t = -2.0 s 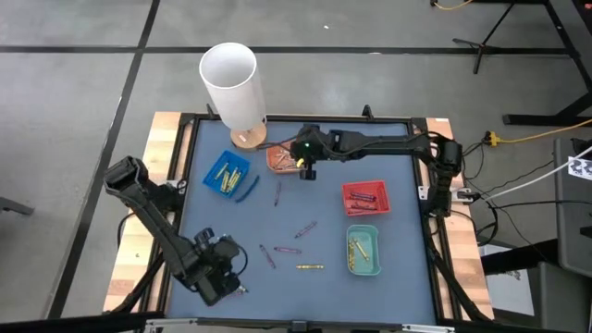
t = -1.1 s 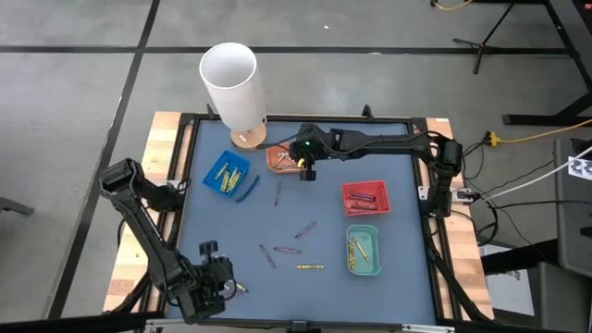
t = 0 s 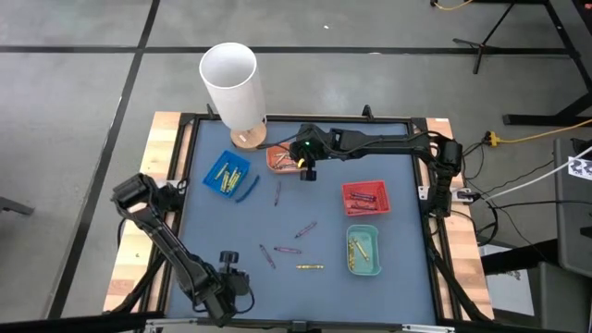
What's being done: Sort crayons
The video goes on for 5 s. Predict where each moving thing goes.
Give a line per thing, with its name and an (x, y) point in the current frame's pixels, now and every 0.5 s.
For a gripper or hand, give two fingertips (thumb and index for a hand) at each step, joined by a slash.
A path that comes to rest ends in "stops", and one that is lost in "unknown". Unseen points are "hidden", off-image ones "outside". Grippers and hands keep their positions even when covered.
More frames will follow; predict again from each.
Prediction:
robot's left gripper: (238, 283)/(237, 289) (235, 282)/(234, 287) (235, 281)/(234, 286) (237, 282)/(237, 282) (246, 274)/(246, 274) (265, 244)/(265, 244) (252, 193)/(252, 194) (241, 170)/(242, 170) (237, 165)/(238, 166) (228, 171)/(228, 171) (225, 167)/(227, 169)
robot's right gripper: (294, 158)/(295, 151) (294, 158)/(295, 151) (295, 159)/(296, 152) (316, 162)/(316, 155) (335, 178)/(333, 170) (336, 203)/(333, 196) (327, 215)/(324, 208) (318, 220)/(315, 213) (315, 223)/(312, 216) (312, 225)/(310, 218) (311, 225)/(308, 219)

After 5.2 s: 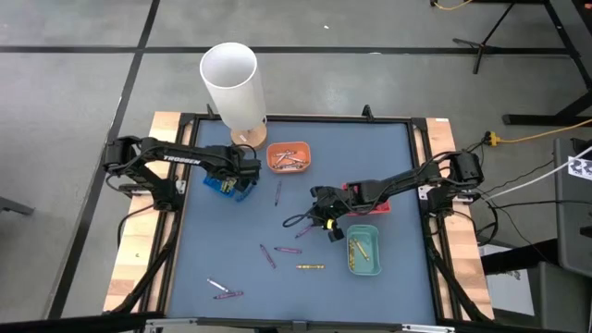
purple crayon: (305, 229) (305, 229) (305, 229) (307, 227) (319, 217) (343, 207) (358, 201) stops
robot's left gripper: (225, 167)/(227, 169) (234, 166)/(236, 168) (235, 166)/(237, 168) (235, 167)/(237, 168) (235, 167)/(237, 168) (235, 166)/(237, 168) (235, 166)/(237, 168) (235, 166)/(237, 168) (250, 162)/(252, 163) (272, 182)/(274, 184) (280, 192)/(281, 193)
robot's right gripper: (311, 225)/(308, 219) (312, 228)/(309, 222) (311, 227)/(310, 224) (312, 225)/(312, 224) (326, 216)/(325, 214) (365, 197)/(365, 196) (375, 197)/(374, 195) (375, 200)/(374, 192) stops

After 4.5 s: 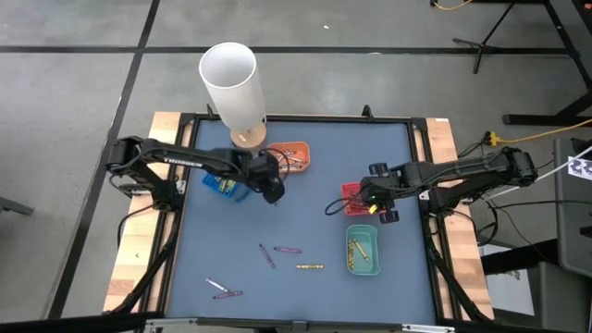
robot's left gripper: (272, 182)/(274, 184) (280, 192)/(281, 193) (282, 193)/(284, 195) (281, 197)/(283, 198) (281, 196)/(283, 198) (279, 194)/(281, 196) (276, 199)/(278, 200) (278, 199)/(279, 200) (296, 206)/(296, 206) (323, 201)/(324, 202) (347, 197)/(347, 197)
robot's right gripper: (373, 201)/(371, 191) (373, 201)/(371, 192) (371, 201)/(369, 191) (369, 201)/(368, 191) (370, 201)/(368, 191) (369, 201)/(368, 191) (369, 201)/(368, 192) (369, 201)/(367, 192) (367, 201)/(365, 191) (371, 200)/(369, 191) (376, 188)/(375, 178)

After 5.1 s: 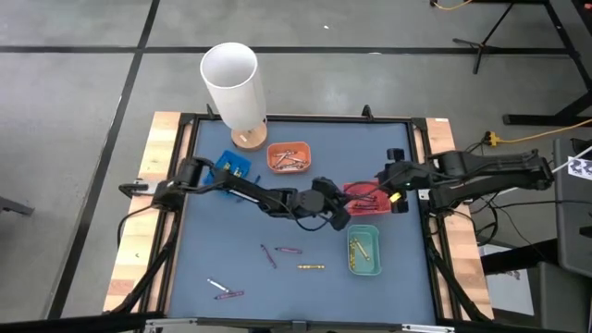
robot's left gripper: (352, 196)/(352, 197) (361, 196)/(362, 196) (361, 195)/(362, 196) (360, 192)/(363, 198) (354, 193)/(357, 201) (312, 222)/(313, 230) (262, 272)/(260, 281) (225, 282)/(223, 291) (216, 281)/(214, 289) stops

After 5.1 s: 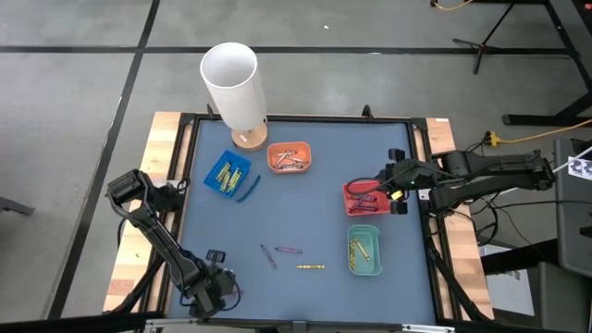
robot's left gripper: (218, 283)/(217, 287) (218, 284)/(218, 286) (229, 282)/(229, 284) (248, 268)/(248, 269) (271, 246)/(271, 247) (304, 210)/(304, 211) (302, 164)/(303, 165) (298, 153)/(298, 154) (297, 152)/(299, 155) (298, 152)/(300, 157) (289, 186)/(290, 191)
robot's right gripper: (374, 189)/(374, 179) (374, 189)/(374, 179) (374, 189)/(374, 179) (373, 189)/(373, 179) (373, 189)/(373, 179) (373, 189)/(373, 179) (373, 189)/(373, 179) (353, 210)/(351, 200) (331, 226)/(328, 218) (317, 243)/(314, 234) (322, 260)/(320, 249)

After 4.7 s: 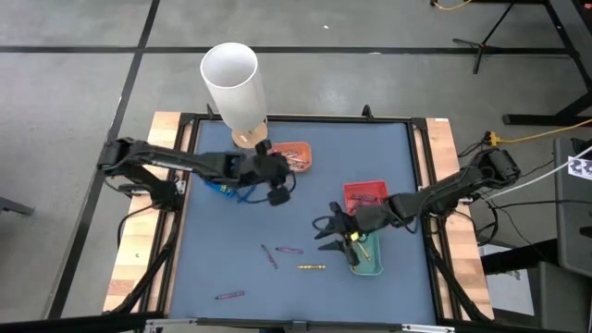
human hand: outside outside outside outside outside outside outside outside (25, 70)/(21, 80) (55, 103)/(50, 114) (76, 153)/(71, 164)
robot's left gripper: (292, 164)/(294, 170) (288, 195)/(289, 201) (286, 209)/(286, 215) stops
robot's right gripper: (318, 250)/(315, 240) (323, 263)/(321, 252) (318, 270)/(317, 259) (320, 277)/(318, 266) (323, 273)/(321, 263) (318, 274)/(316, 264) (318, 272)/(316, 262) (318, 271)/(317, 264) (318, 268)/(318, 267) (314, 270)/(314, 268) (323, 256)/(322, 254)

